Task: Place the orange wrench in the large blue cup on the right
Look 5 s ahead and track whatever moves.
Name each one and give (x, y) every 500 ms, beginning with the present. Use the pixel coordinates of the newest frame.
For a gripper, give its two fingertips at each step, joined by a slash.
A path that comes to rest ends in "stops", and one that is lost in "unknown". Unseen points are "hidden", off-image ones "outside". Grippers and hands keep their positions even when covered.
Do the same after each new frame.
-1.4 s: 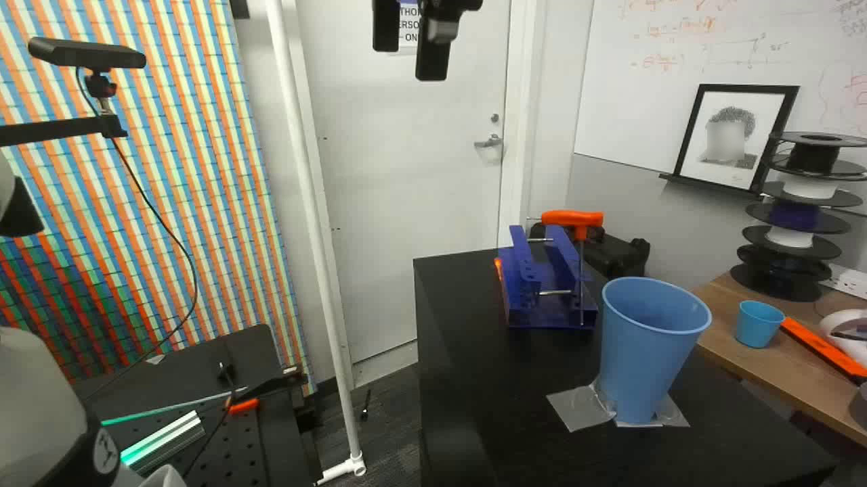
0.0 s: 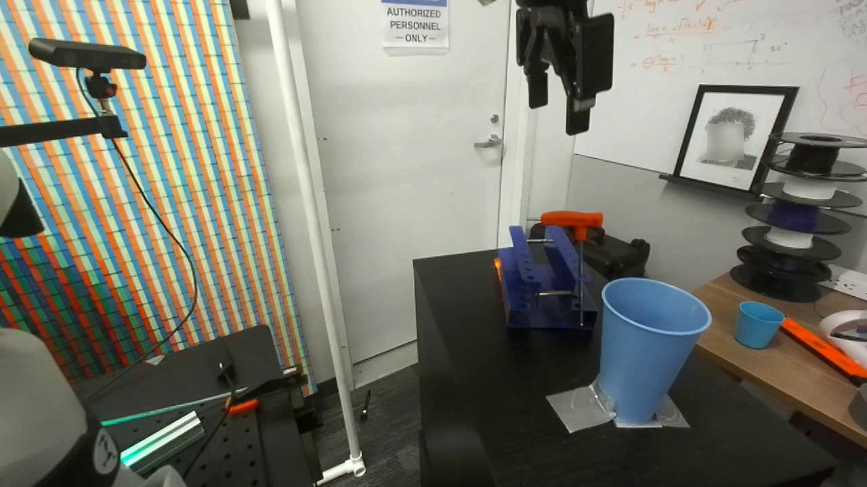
orange T-handle wrench: (574, 249) (574, 249) (574, 249) (572, 247) (570, 246) (572, 243) (578, 234) (584, 225) (579, 189) (579, 151) (625, 186)
gripper: (576, 132)/(539, 109) (584, 198)/(557, 170) (571, 229)/(555, 203) (560, 235)/(556, 227) (549, 237)/(538, 218) (585, 236)/(555, 208) (588, 239)/(568, 222) (590, 232)/(582, 226) (595, 176)/(586, 171) (597, 119)/(586, 116) (674, 145)/(660, 141)

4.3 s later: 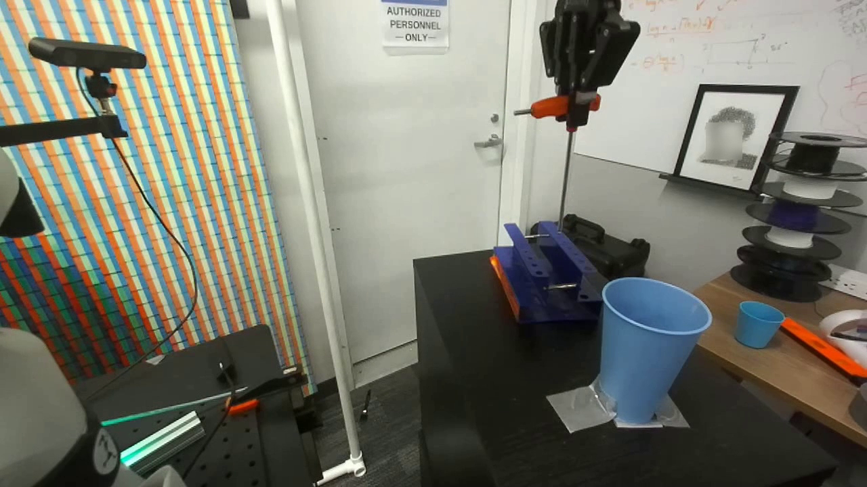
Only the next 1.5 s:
orange T-handle wrench: (564, 139) (610, 174) (647, 213) (622, 276)
gripper: (577, 128)/(567, 124) (664, 131)/(650, 127) (663, 205)/(650, 198) (643, 255)/(618, 232)

